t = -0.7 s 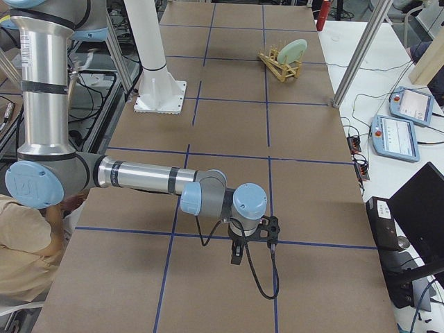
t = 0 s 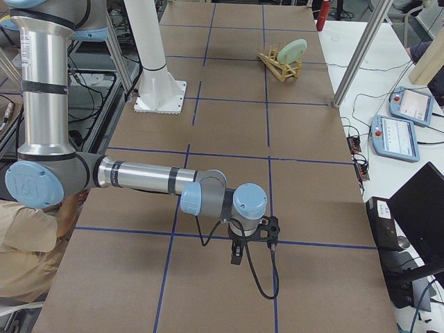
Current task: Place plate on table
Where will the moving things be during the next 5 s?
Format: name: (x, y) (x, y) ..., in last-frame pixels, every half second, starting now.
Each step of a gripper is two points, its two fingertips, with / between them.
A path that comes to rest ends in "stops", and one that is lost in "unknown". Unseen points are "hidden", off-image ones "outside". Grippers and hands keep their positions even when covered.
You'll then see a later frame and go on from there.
pale green plate: (292, 52) (292, 52) (292, 52) (292, 52) (292, 52) (292, 52) (292, 52) (292, 51) (291, 43) (280, 41) (261, 50)
right gripper: outside outside outside (268, 13)/(273, 10) (278, 26)/(284, 21) (287, 39)/(294, 32) (291, 41)/(297, 36) (294, 40)/(297, 37) (295, 31)/(297, 29) (285, 31)/(287, 30) (269, 43)/(271, 44)

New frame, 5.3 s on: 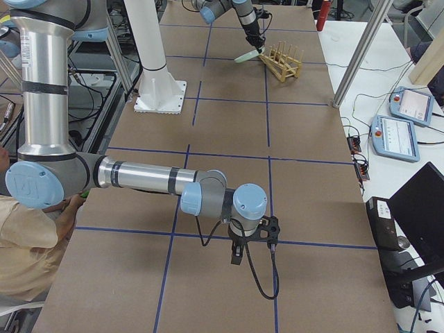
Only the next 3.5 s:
pale green plate: (249, 56) (242, 64) (236, 72) (231, 78) stops
right gripper: (259, 51)/(261, 53) (254, 59)/(258, 63) (249, 67)/(255, 73) (248, 63)/(256, 71) (262, 27)/(269, 34) (270, 4)/(277, 11) outside outside

